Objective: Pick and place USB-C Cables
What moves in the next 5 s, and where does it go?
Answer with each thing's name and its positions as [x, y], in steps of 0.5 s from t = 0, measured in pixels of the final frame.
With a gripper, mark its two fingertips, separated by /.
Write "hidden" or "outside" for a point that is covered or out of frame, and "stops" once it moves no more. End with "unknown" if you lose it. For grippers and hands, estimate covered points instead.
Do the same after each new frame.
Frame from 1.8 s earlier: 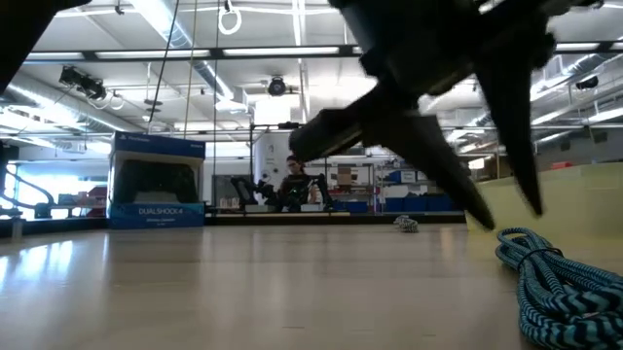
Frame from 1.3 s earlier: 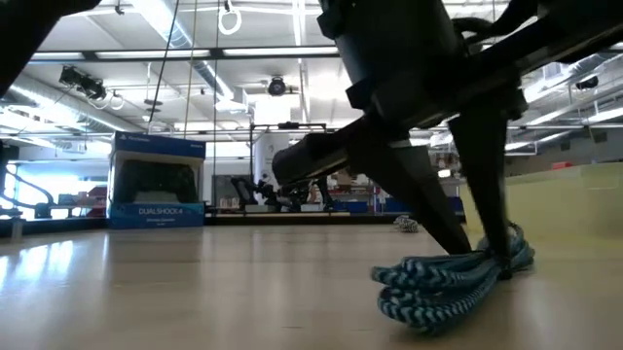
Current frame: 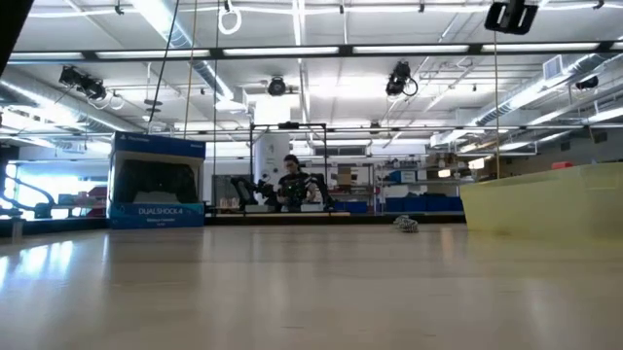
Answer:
teal and black braided cable: hidden hidden hidden [531, 103] [534, 122] [537, 140] hidden hidden hidden hidden hidden
robot's right gripper: outside outside outside [473, 84]/[474, 87] [536, 129]/[538, 131] [521, 136]/[530, 142] [530, 144]/[546, 154] [528, 111]/[535, 131] [470, 35]/[469, 67] [475, 21]/[477, 56] [450, 17]/[454, 50]

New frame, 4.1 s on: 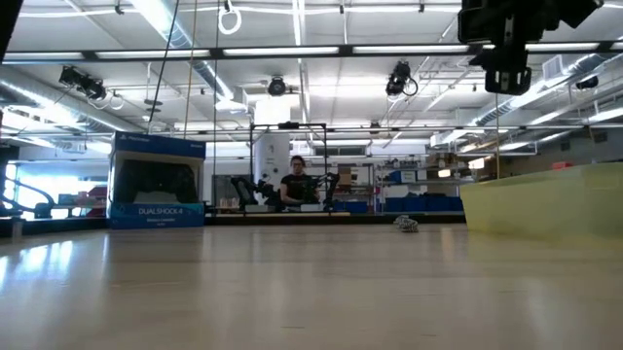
robot's left gripper: outside outside outside outside [346, 47]/[356, 40] [360, 52]/[370, 44] outside outside outside outside outside
robot's right gripper: [473, 29]/[472, 62] [472, 25]/[475, 59] [442, 2]/[443, 36] outside outside/[430, 32] [423, 120]/[438, 138] [365, 104]/[376, 121] [331, 53]/[336, 74] [357, 107]/[369, 122] [386, 163]/[402, 170] [386, 172]/[403, 178]

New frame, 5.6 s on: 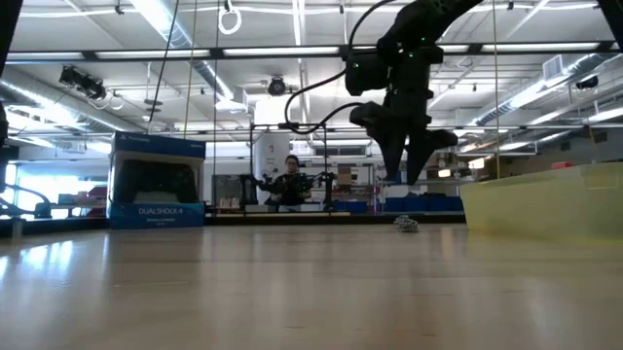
white and black braided cable: [406, 224] [406, 224] [406, 224] [403, 224] [398, 224] [397, 223] [407, 168] [433, 110] [473, 100] [502, 103] [508, 116]
robot's right gripper: [392, 177]/[410, 182] [402, 193]/[420, 195] [400, 212]/[418, 213] [394, 219]/[410, 220] [397, 219]/[409, 220] [410, 219]/[410, 219] [419, 175]/[419, 175] [453, 94]/[454, 94] [491, 90]/[491, 90] [528, 93]/[528, 93] [522, 109]/[522, 109]

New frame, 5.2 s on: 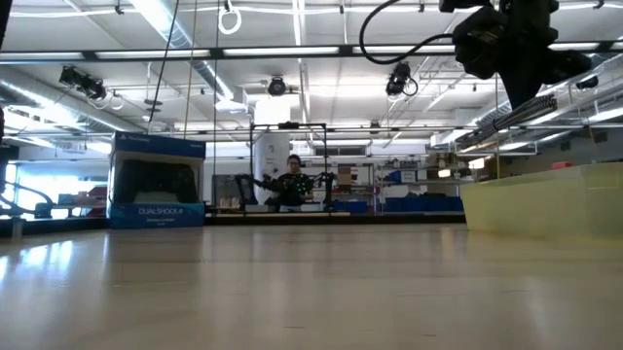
white and black braided cable: [507, 122] [535, 131] [563, 140] hidden hidden hidden hidden hidden hidden hidden hidden
robot's right gripper: [522, 111]/[522, 111] [525, 113]/[525, 113] [563, 114]/[563, 114] [583, 136]/[601, 136] outside outside outside outside outside outside outside

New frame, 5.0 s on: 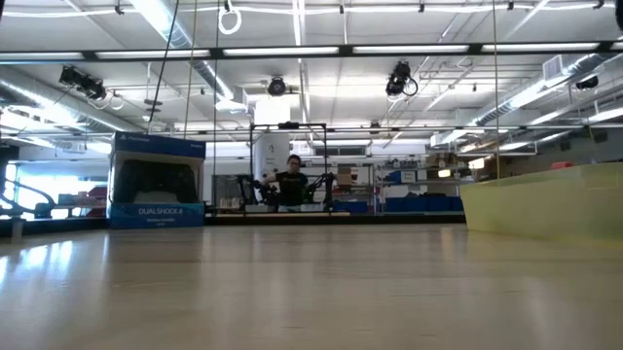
dark navy braided cable: hidden hidden hidden hidden [575, 10] [565, 34] [566, 63] [568, 86] [574, 99] [580, 153] [574, 168]
robot's right gripper: outside outside outside outside outside [598, 34]/[600, 35] [580, 76]/[582, 77] [591, 84]/[593, 85] [605, 84]/[607, 85] outside [590, 175]/[600, 175]

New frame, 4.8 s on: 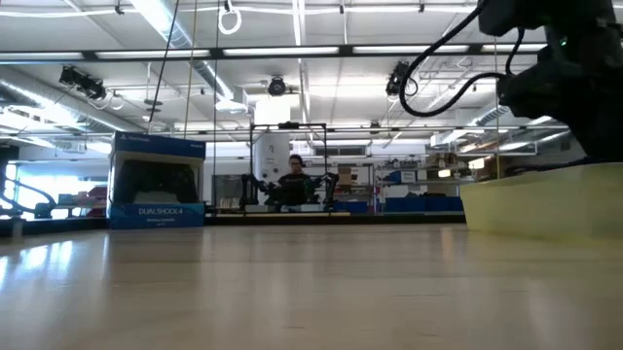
translucent yellow plastic bin: [555, 202] [555, 202] [555, 202] [555, 202] [554, 202] [531, 203] [487, 199] [452, 194] [426, 193] [411, 189] [407, 195]
robot's right gripper: [609, 169]/[613, 169] [575, 167]/[597, 169] [491, 39]/[502, 62] [514, 106]/[531, 115] [501, 173]/[521, 176] [499, 201]/[507, 201] [466, 198]/[466, 198] [446, 183]/[446, 183] [432, 180]/[432, 180] [432, 172]/[432, 172] [441, 199]/[441, 200]

